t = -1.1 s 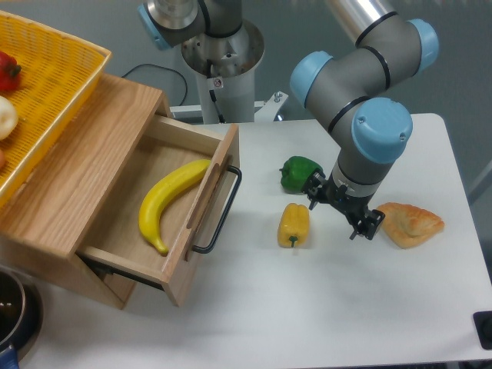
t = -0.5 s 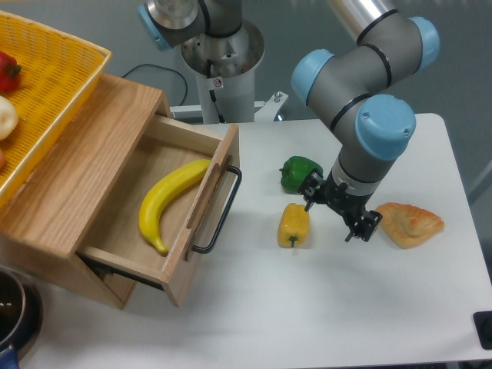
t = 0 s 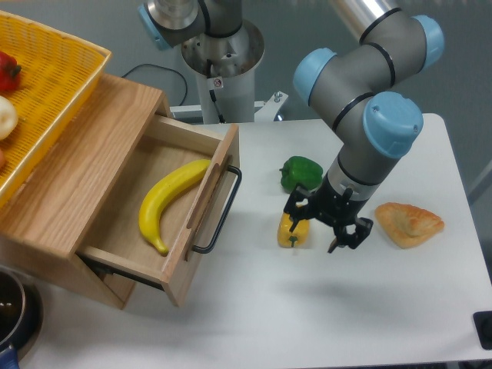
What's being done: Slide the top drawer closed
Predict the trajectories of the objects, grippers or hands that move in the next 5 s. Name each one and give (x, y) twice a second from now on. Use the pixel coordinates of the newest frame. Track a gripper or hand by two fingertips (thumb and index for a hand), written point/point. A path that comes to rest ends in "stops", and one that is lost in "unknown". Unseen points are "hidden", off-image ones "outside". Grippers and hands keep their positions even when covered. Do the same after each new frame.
wooden top drawer with black handle: (160, 204) (160, 204) (160, 204) (160, 204) (160, 204) (160, 204) (159, 204) (152, 202) (143, 198) (130, 194) (117, 190)
yellow banana: (166, 200) (166, 200) (166, 200) (166, 200) (166, 200) (166, 200) (165, 200) (159, 198) (149, 194) (138, 190) (127, 186)
gripper: (330, 247)/(295, 229) (294, 246)/(285, 241) (278, 226)/(275, 224) (250, 211)/(245, 209) (251, 213)/(245, 210) (247, 214)/(240, 210) (239, 213)/(232, 210) (230, 212)/(222, 209) (218, 209)/(210, 206) (203, 203)/(196, 200) (190, 201)/(183, 197)

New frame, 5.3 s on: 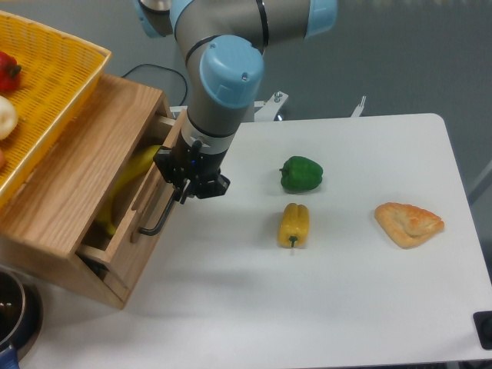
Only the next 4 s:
wooden top drawer with black handle: (110, 188) (98, 184) (88, 180) (83, 179) stops
human hand: outside outside outside outside outside outside outside (107, 250)/(119, 226) (114, 222)/(123, 211)
gripper: (183, 201)/(175, 197) (168, 198)/(160, 195) (159, 198)/(152, 194) (151, 197)/(144, 193) (151, 199)/(144, 195) (198, 219)/(187, 215) (285, 243)/(263, 233) (348, 239)/(309, 212) (396, 238)/(364, 206)

